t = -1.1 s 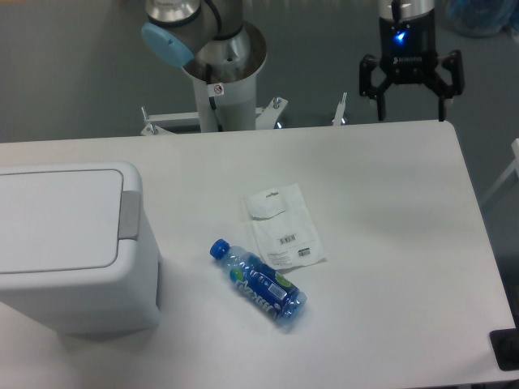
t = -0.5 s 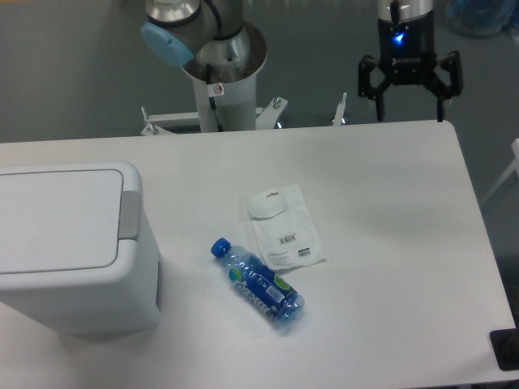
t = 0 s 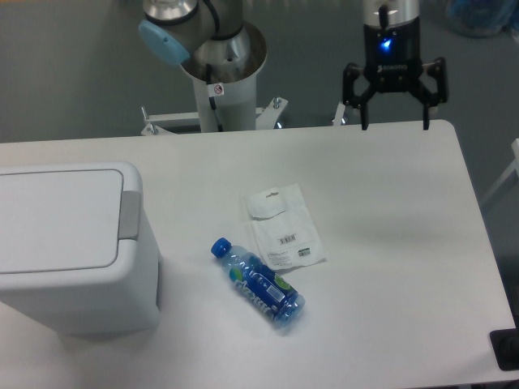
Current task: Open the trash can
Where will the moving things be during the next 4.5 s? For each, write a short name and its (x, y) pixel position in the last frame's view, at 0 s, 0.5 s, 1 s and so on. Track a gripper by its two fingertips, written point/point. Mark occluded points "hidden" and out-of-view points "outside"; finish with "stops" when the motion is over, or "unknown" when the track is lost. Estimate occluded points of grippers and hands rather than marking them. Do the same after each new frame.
gripper: (426, 127)/(369, 127) (396, 135)/(336, 141) (332, 155)/(273, 160) (261, 197)/(198, 193) (217, 220)/(154, 211) (199, 231)/(137, 221) (200, 234)/(139, 224) stops

